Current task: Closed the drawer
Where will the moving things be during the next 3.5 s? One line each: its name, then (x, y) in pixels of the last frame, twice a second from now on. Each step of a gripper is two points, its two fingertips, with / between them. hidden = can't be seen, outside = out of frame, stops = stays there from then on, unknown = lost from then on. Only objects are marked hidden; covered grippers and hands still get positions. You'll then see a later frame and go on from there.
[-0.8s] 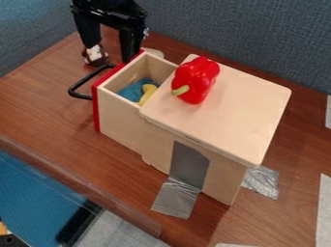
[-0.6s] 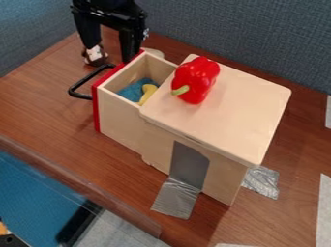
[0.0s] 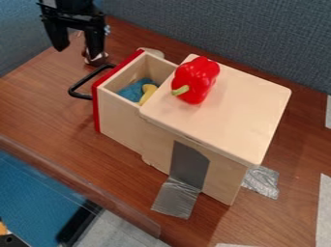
wooden drawer with red front and black handle: (133, 102) (133, 102) (133, 102) (144, 107) (164, 116) (180, 124) (183, 125) (183, 125)
black robot gripper: (62, 49)/(95, 58) (59, 66)/(86, 71) (74, 84)/(89, 88) (91, 96)/(100, 99) (108, 103)/(117, 106) (121, 107)/(132, 110) (117, 99)/(135, 102) (93, 77)/(124, 86)

